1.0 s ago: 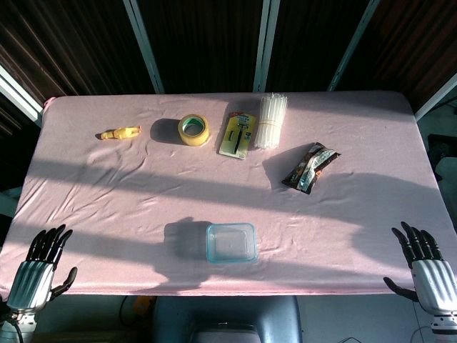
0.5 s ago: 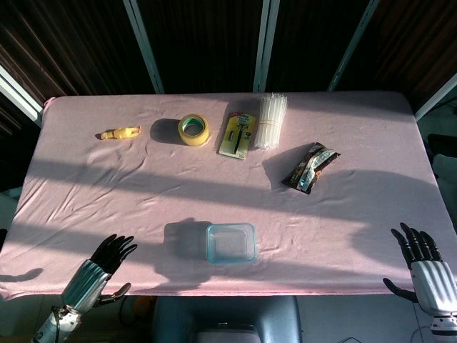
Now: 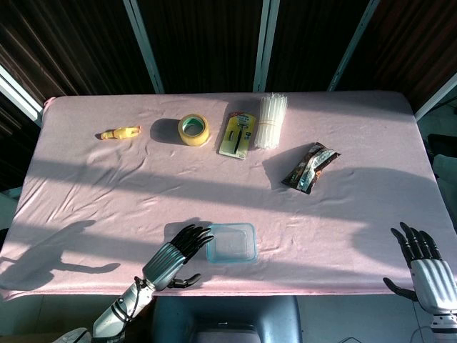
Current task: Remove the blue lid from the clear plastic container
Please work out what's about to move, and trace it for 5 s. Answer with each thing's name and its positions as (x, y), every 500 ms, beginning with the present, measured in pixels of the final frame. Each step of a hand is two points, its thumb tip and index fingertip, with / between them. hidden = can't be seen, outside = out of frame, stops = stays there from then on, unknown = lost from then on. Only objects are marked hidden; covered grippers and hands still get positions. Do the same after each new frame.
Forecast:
blue plastic lid: (231, 243) (231, 243) (233, 242) (239, 244) (243, 245) (243, 246) (241, 246) (240, 246) (239, 246) (238, 246) (236, 243)
clear plastic container: (231, 244) (231, 244) (233, 243) (239, 244) (243, 246) (243, 246) (241, 247) (240, 247) (239, 247) stops
left robot hand: (199, 275)/(214, 237) (221, 269)/(237, 234) (225, 265)/(242, 230) (232, 265)/(249, 232) (236, 266)/(253, 234) (235, 267)/(253, 235) (234, 267)/(252, 235) (232, 267)/(250, 236) (231, 267)/(249, 236) stops
right robot hand: (383, 279)/(391, 229) (385, 279)/(393, 229) (381, 278)/(386, 228) (356, 268)/(348, 222) (304, 262)/(294, 241) (277, 266)/(270, 254) (267, 267)/(263, 258) (262, 267)/(260, 258) (259, 267)/(258, 259) (259, 264)/(258, 256) (259, 256)/(256, 246)

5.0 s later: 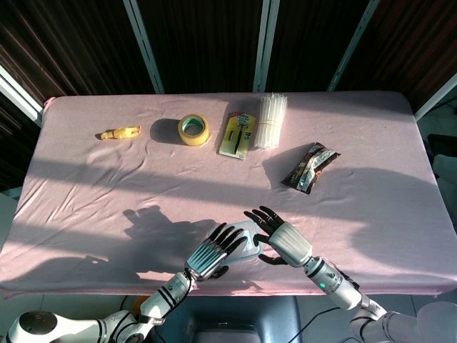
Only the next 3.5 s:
blue plastic lid: (236, 243) (236, 245) (235, 245) (239, 238) (254, 225) (286, 206) (303, 210) (300, 214)
left robot hand: (228, 267)/(247, 238) (228, 270)/(247, 240) (226, 269)/(246, 239) (224, 264)/(243, 233) (212, 250)/(229, 218) (193, 247)/(208, 214) (154, 247)/(163, 213) (97, 257)/(98, 219)
right robot hand: (259, 256)/(256, 246) (253, 252)/(251, 244) (252, 252)/(254, 250) (256, 246)/(260, 247) (268, 237)/(273, 237) (298, 217)/(302, 218) (316, 229)/(301, 194) (352, 257)/(343, 211)

